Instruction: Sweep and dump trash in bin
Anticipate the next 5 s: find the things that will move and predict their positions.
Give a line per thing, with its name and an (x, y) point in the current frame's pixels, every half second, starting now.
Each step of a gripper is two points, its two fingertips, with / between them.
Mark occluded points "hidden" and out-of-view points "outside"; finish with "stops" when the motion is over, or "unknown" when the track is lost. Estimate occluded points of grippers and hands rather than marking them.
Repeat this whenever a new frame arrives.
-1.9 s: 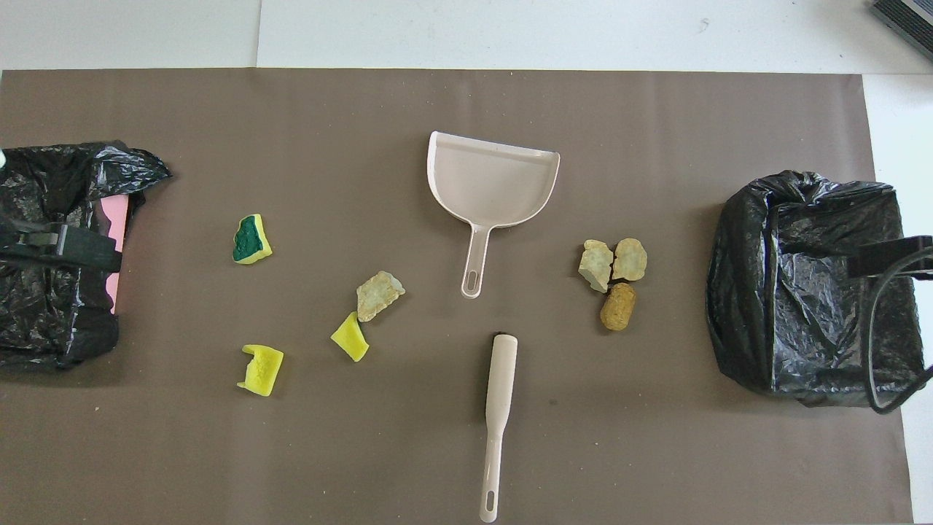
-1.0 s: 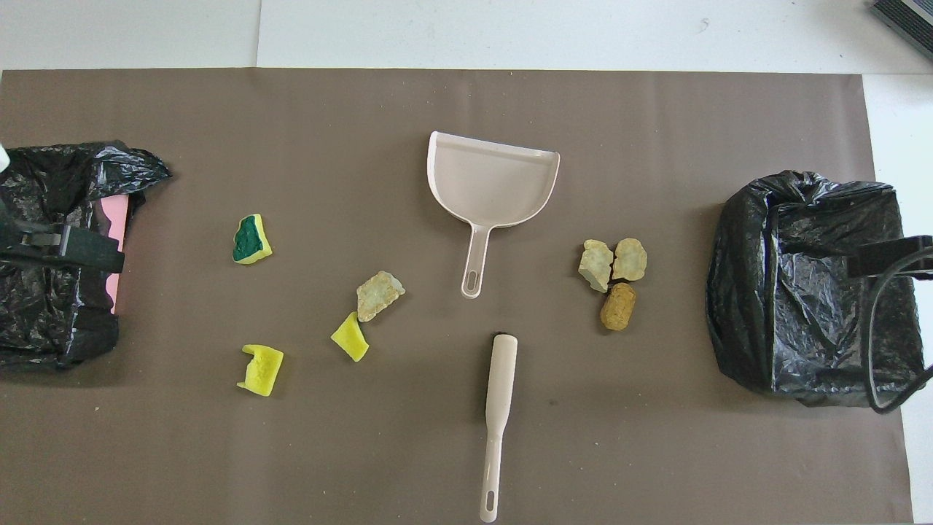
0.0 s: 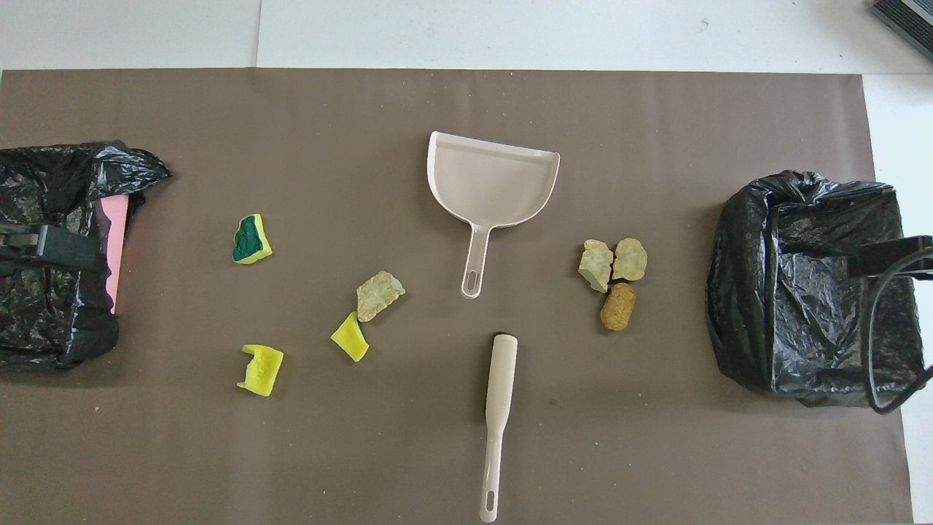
beige hand brush: (497, 420) (497, 420) (497, 420) (497, 420) (497, 420) (497, 420) (497, 420) (497, 420) (494, 421) (483, 424) (401, 431)
robot's left gripper: (95, 263)/(8, 262) (153, 287)/(70, 289) (315, 353)/(243, 353) (422, 405)/(358, 406) (492, 436)/(434, 439) (511, 447)/(457, 447) (508, 453)/(454, 452) (506, 461)/(452, 460) (499, 462)/(461, 458) (488, 461)/(473, 460) (424, 476)/(406, 477)
robot's right gripper: outside/(855, 266) outside/(855, 266) outside/(855, 266) outside/(855, 266) outside/(855, 266) outside/(855, 266) outside/(855, 266) outside/(853, 272) (881, 253)/(798, 256) (868, 255)/(787, 258) (868, 265)/(786, 266)

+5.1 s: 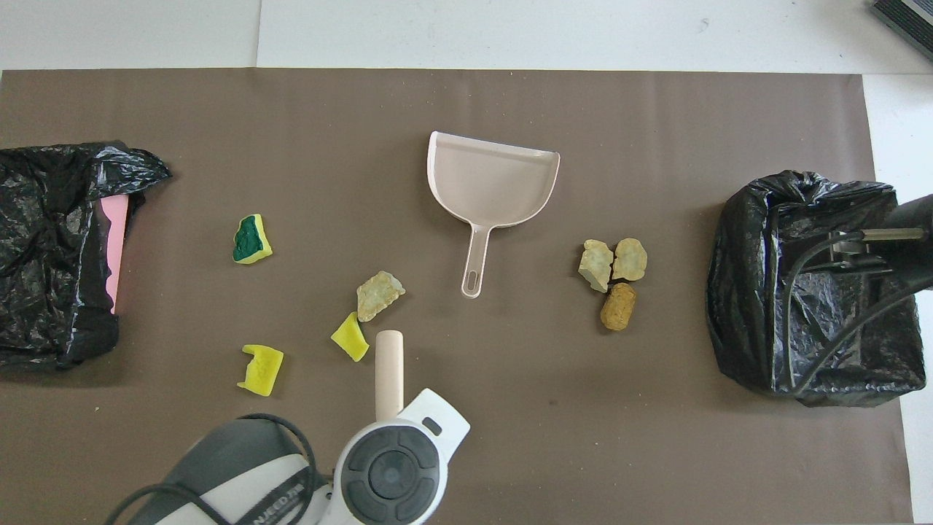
beige dustpan: (491, 190) (491, 190) (491, 190) (491, 190) (491, 190) (495, 192) (488, 177) (506, 250) (512, 304) (505, 327) (487, 323)
beige hand brush: (389, 432) (284, 429) (245, 448) (253, 427) (299, 389) (322, 364) (250, 318) (186, 286) (219, 293) (271, 310) (338, 336)
green and yellow sponge piece: (252, 241) (252, 241) (252, 241) (252, 241) (252, 241) (252, 241) (252, 241) (252, 241) (278, 246) (320, 259) (387, 283)
yellow sponge piece: (261, 369) hidden (261, 369) (265, 365) (314, 333) (352, 323) (340, 314) (337, 312) (337, 312) (341, 314) (380, 328)
small yellow sponge piece: (350, 337) (350, 337) (350, 337) (350, 337) (351, 337) (390, 338) (397, 338) (397, 338) (397, 338) (397, 338) (420, 348)
large bread chunk: (379, 295) (379, 295) (379, 295) (379, 295) (379, 295) (384, 295) (385, 295) (385, 295) (385, 295) (385, 295) (416, 301)
robot's left gripper: (403, 472)/(385, 474) (304, 460)/(286, 468) (262, 478)/(245, 490) (276, 458)/(261, 469) (323, 414)/(309, 424) (352, 393)/(336, 400) (259, 351)/(242, 354) (182, 321)/(165, 321) (200, 333)/(185, 332) (263, 344)/(248, 339) (315, 368)/(302, 362)
robot's right gripper: (867, 267)/(785, 265) (668, 248)/(600, 239) (536, 254)/(482, 238) (507, 272)/(455, 260) (504, 272)/(459, 261) (486, 270)/(468, 265) (517, 252)/(498, 256) (600, 294)/(588, 311) (618, 342)/(614, 363) (597, 346)/(592, 365) (575, 346)/(568, 364)

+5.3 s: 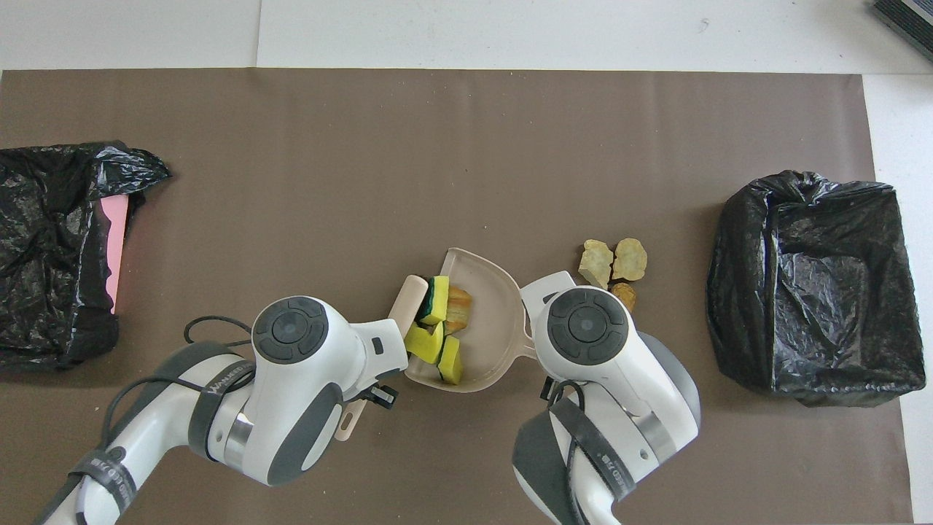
beige dustpan: (480, 324) (480, 324) (480, 324) (480, 324) (482, 318) (489, 299) (502, 294) (511, 314) (509, 324) stops
beige hand brush: (383, 354) (412, 382) (386, 406) (388, 436) (380, 438) (377, 434) (367, 419) (367, 398) (396, 392) (435, 393) (441, 400)
green and yellow sponge piece: (433, 299) (458, 314) (428, 313) (423, 315) (423, 313) (422, 305) (421, 301) (421, 302) (433, 300) (452, 297) (462, 296)
yellow sponge piece: (424, 343) (464, 347) (458, 347) (458, 347) (460, 341) (469, 321) (483, 317) (493, 337) (491, 346) stops
small yellow sponge piece: (450, 360) (473, 366) (469, 366) (469, 366) (472, 360) (480, 341) (498, 337) (512, 355) (509, 363) (503, 362) (500, 362)
large bread chunk: (456, 309) (495, 325) (494, 325) (494, 325) (497, 320) (506, 300) (520, 294) (524, 309) (519, 317) stops
robot's left gripper: (372, 391)/(359, 384) (415, 415)/(400, 410) (393, 449)/(376, 448) (401, 473)/(383, 476) (391, 479)/(374, 482) (390, 469)/(373, 472) (386, 458)/(369, 460) (375, 432)/(359, 433) (382, 430)/(367, 428) (427, 434)/(412, 432) (454, 444)/(438, 440)
robot's right gripper: (564, 349)/(558, 367) (564, 349)/(558, 367) (564, 349)/(558, 367) (564, 349)/(558, 367) (564, 349)/(557, 367) (575, 328)/(568, 346) (592, 315)/(586, 334) (610, 312)/(609, 332) (589, 324)/(588, 344) stops

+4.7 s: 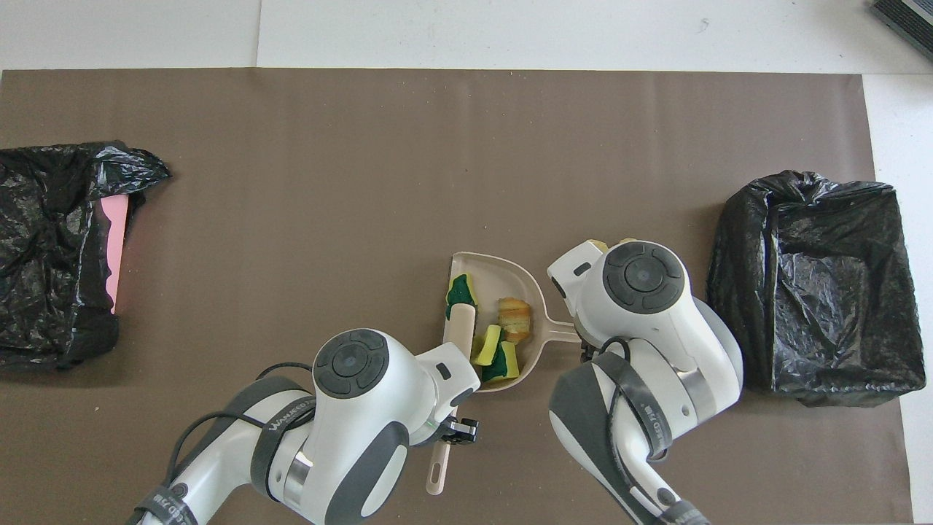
beige dustpan: (507, 324) (507, 324) (558, 286) (727, 243) (856, 246) (924, 282) (924, 294) (928, 283) (903, 248) (764, 212) (602, 195)
beige hand brush: (452, 394) (433, 405) (399, 413) (442, 465) (460, 492) (462, 487) (462, 478) stops
green and yellow sponge piece: (461, 296) (464, 296) (515, 260) (673, 209) (788, 216) (802, 252) (795, 239) (793, 235) (793, 235) hidden (793, 235)
yellow sponge piece: (485, 346) (484, 344) (536, 309) (695, 266) (825, 272) (888, 317) (832, 357) (816, 369) (816, 369) hidden (816, 369)
small yellow sponge piece: (500, 362) (500, 362) (554, 330) (710, 292) (842, 297) (902, 335) (822, 343) (799, 346) (799, 346) hidden (799, 346)
large bread chunk: (513, 319) (513, 319) (573, 284) (736, 244) (870, 247) (917, 279) (828, 301) (809, 311) (812, 312) hidden (812, 312)
robot's left gripper: (454, 435)/(438, 432) (439, 448)/(423, 445) (411, 452)/(394, 453) (472, 511)/(455, 515) outside outside (489, 504)/(443, 507) (447, 424)/(380, 425) (335, 335)/(259, 330) (212, 280)/(133, 271) (169, 249)/(84, 243)
robot's right gripper: (589, 325)/(587, 344) (589, 324)/(587, 343) (658, 298)/(654, 318) (830, 256)/(821, 277) outside outside outside outside outside (859, 274)/(836, 290) (631, 278)/(609, 282)

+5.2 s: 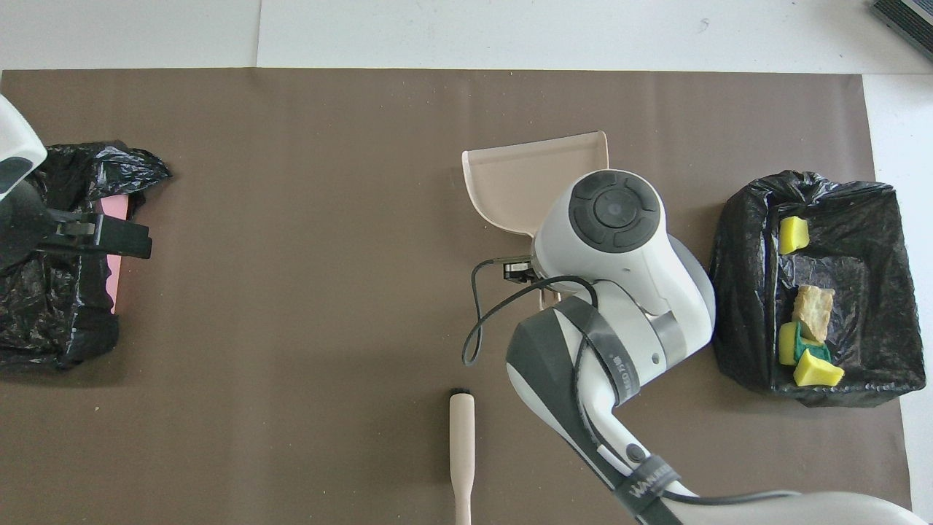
beige dustpan: (538, 194) (461, 198) stops
beige hand brush: (462, 472) (462, 472) (462, 472) (462, 472) (462, 472) (462, 472) (462, 472) (462, 472) (461, 472) (476, 472) (554, 446)
robot's left gripper: (143, 246)/(57, 243) (111, 256)/(23, 256) (105, 259)/(16, 261) (86, 262)/outside (43, 274)/outside (57, 276)/outside (97, 277)/(10, 277) (294, 272)/(225, 266) (427, 279)/(369, 276) (461, 282)/(406, 278) (468, 276)/(418, 272)
robot's right gripper: (555, 276)/(535, 277) (449, 276)/(431, 274) (458, 273)/(423, 269) (487, 267)/(432, 261) (514, 345)/(449, 342) (507, 472)/(445, 471) (489, 524)/(430, 524) outside outside outside outside

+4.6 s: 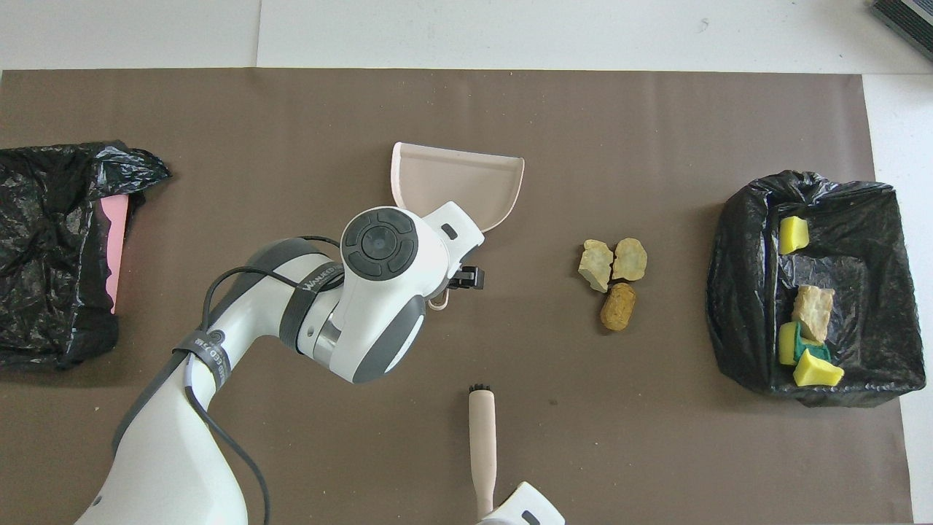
beige dustpan: (455, 198) (455, 198) (460, 198) (454, 203) (460, 258) (456, 292) (455, 297) (454, 298) stops
beige hand brush: (484, 472) (582, 436) (680, 379) (671, 329) (644, 322) (657, 286) (669, 288) (604, 319) (563, 316) (586, 310) (634, 320)
pale bread piece: (595, 264) (595, 264) (595, 264) (595, 264) (591, 264) (558, 269) (554, 270) (526, 281) (490, 304) (467, 319) (460, 319)
pale bread piece: (628, 260) (628, 260) (628, 260) (631, 258) (626, 256) (593, 256) (588, 257) (557, 269) (517, 281) (495, 289) (492, 292)
brown nugget: (618, 306) (618, 306) (618, 306) (618, 306) (611, 310) (571, 323) (559, 326) (556, 327) (523, 331) (501, 337) (491, 343)
robot's left gripper: (465, 280)/(411, 276) (465, 274)/(425, 271) (457, 276)/(440, 274) (426, 276)/(409, 270) (397, 309)/(385, 294) (374, 328)/(368, 310) (373, 326)/(368, 308) (371, 331)/(366, 313) stops
robot's right gripper: outside (593, 508)/(575, 509) (706, 436)/(688, 438) (699, 377)/(682, 381) (675, 367)/(660, 372) (668, 348)/(652, 352) (698, 331)/(682, 335) (627, 366)/(613, 370) (549, 386)/(535, 389) (624, 366)/(608, 369) (672, 367)/(656, 371)

